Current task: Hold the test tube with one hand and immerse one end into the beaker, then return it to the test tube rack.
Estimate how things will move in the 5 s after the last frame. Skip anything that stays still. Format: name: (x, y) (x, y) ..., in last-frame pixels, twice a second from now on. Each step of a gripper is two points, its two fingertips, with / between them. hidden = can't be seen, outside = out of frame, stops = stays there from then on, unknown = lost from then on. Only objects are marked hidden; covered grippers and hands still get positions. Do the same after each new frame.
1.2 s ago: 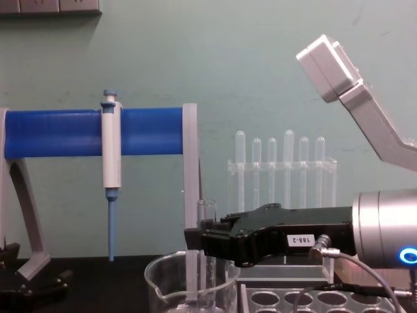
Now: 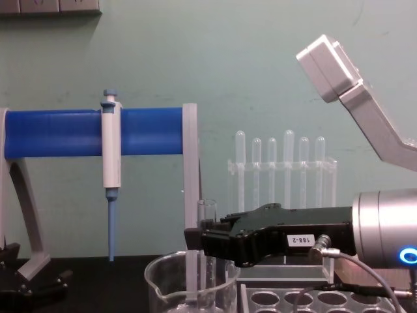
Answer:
glass test tube: (207, 287) (204, 276) (200, 233) (216, 180) (259, 143) (317, 186) (315, 218) (309, 242) (312, 263) (313, 277) (313, 285)
robot's right gripper: (193, 239)/(202, 231) (192, 236)/(201, 229) (187, 178)/(196, 172) (194, 114)/(203, 111) (251, 87)/(259, 84) (309, 134)/(316, 129) (305, 165)/(312, 160) (299, 192)/(306, 186) (299, 217)/(307, 210) (301, 231)/(308, 225) (298, 232)/(309, 222)

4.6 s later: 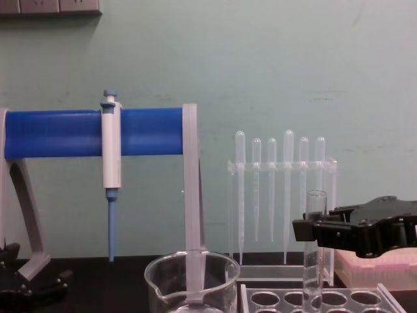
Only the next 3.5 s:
glass test tube: (313, 279) (313, 287) (304, 291) (297, 293) stops
robot's right gripper: (301, 231)/(308, 225) (295, 234)/(310, 220) (286, 208)/(316, 184) (319, 141)/(362, 125) (396, 189)/outside (407, 214)/outside (402, 214)/outside (403, 214)/outside

